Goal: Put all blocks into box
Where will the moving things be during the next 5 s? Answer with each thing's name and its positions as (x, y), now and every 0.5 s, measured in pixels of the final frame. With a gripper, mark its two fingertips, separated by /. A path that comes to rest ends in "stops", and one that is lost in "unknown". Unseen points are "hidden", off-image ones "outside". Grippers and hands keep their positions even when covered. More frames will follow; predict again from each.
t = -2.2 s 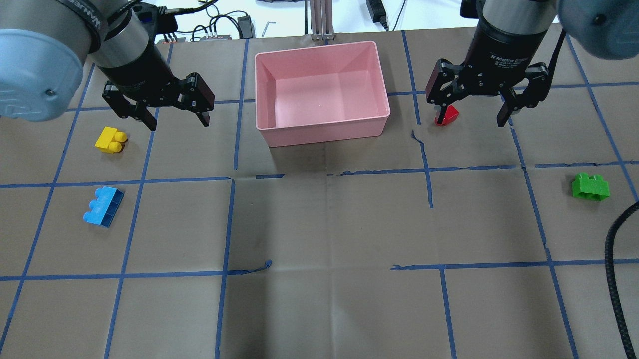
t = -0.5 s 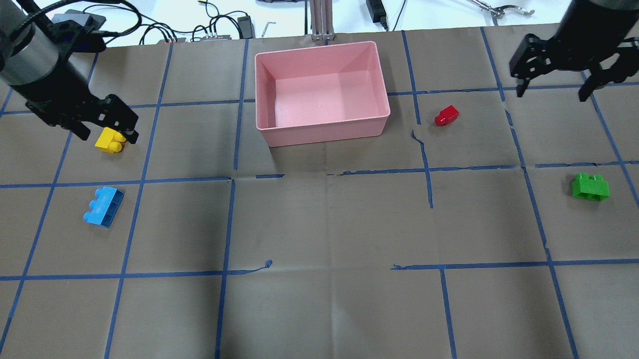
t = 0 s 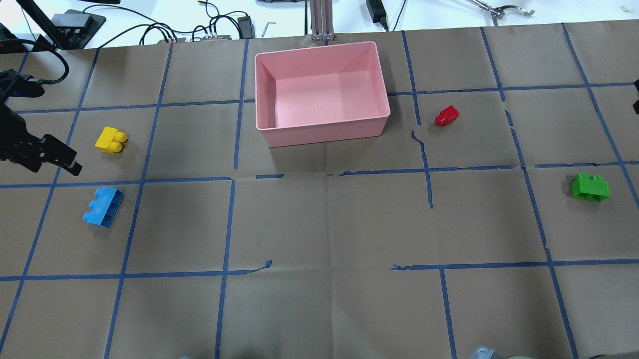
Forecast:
blue block: (104, 206) (104, 206) (104, 206) (104, 206) (104, 206) (103, 208) (118, 184) (175, 132) (253, 81) (297, 71) (312, 82)
green block: (590, 186) (590, 186) (590, 186) (590, 186) (590, 186) (590, 186) (591, 186) (600, 162) (612, 115) (567, 80) (505, 62)
robot's left gripper: (43, 168)/(80, 171) (60, 174)/(92, 181) (73, 175)/(103, 181) (88, 190)/(117, 196) (91, 194)/(118, 199) (99, 201)/(118, 204) (103, 179)/(124, 180) (162, 129)/(185, 122) (238, 79)/(258, 66) (293, 73)/(310, 56) (293, 76)/(318, 53)
robot's right gripper: (636, 110)/outside outside (607, 158)/outside (582, 172)/(620, 180) (574, 177)/(611, 185) (571, 180)/(608, 188) (573, 182)/(600, 188) (578, 167)/(606, 172) (594, 113)/(625, 117) (543, 72)/(575, 73) (482, 61)/(512, 60)

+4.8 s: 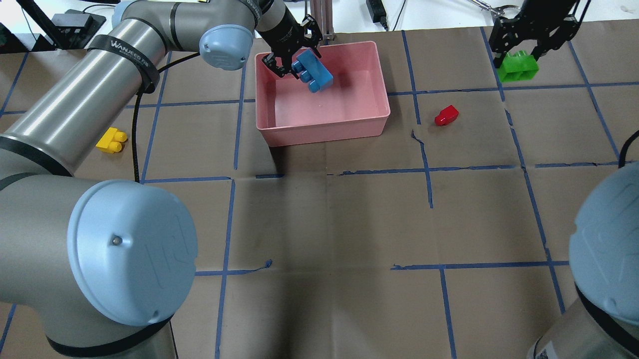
blue block: (313, 71) (310, 106) stops
green block: (518, 67) (478, 54) (413, 58) (354, 79) (346, 89) (347, 104) stops
yellow block: (111, 141) (111, 141) (111, 141) (111, 141) (111, 141) (111, 141) (111, 141) (111, 141) (114, 133) (139, 111) (198, 91)
robot's left gripper: (297, 74)/(317, 55) (276, 82)/(307, 63) (190, 104)/(225, 103) (105, 131)/(138, 136) (80, 140)/(108, 150) (85, 138)/(112, 148) (90, 141)/(118, 150) (98, 139)/(123, 146) (105, 138)/(122, 142) (125, 112)/(146, 111) (204, 85)/(223, 73)
robot's right gripper: (497, 66)/(527, 65) (458, 54)/(486, 53) (396, 58)/(423, 59) (342, 77)/(367, 78) (330, 79)/(363, 81) (337, 67)/(373, 69) (346, 61)/(382, 62) (403, 43)/(440, 46) (443, 50)/(481, 52) (445, 79)/(481, 87) (439, 108)/(471, 121)

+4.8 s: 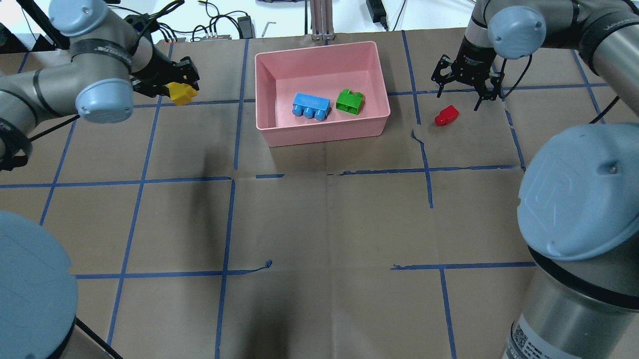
yellow block: (181, 91) (233, 91) (286, 91) (321, 91) stops
red block: (446, 116) (446, 116) (446, 116) (447, 111) (449, 99) (450, 86) (442, 71) (386, 61) (338, 75) (326, 86) (313, 79)
robot's left gripper: (174, 95)/(195, 87) (258, 64)/(273, 46) (295, 59)/(308, 31) (294, 60)/(312, 28) (253, 64)/(283, 44) (199, 100)/(239, 99) (160, 123)/(206, 130) (148, 125)/(197, 130) (135, 133)/(183, 135) stops
robot's right gripper: (440, 98)/(474, 110) (437, 111)/(466, 127) (432, 104)/(457, 124) (432, 111)/(451, 127) (434, 115)/(447, 126) (438, 108)/(447, 116) (437, 74)/(447, 82) (380, 66)/(391, 73) (335, 77)/(345, 85) (325, 73)/(347, 89) (328, 63)/(356, 82)

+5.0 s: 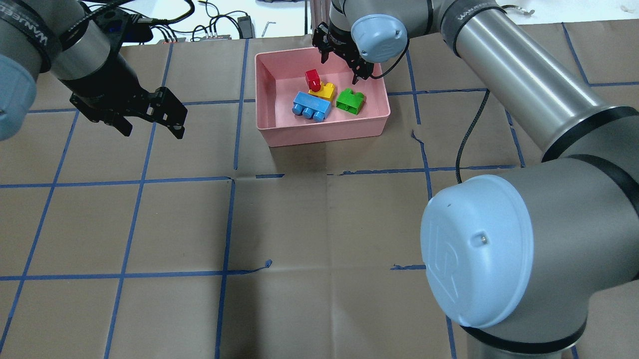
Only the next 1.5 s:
robot's right gripper: (328, 63)/(356, 82) (388, 50)/(426, 57) (440, 71)/(487, 68) (436, 96)/(488, 96)

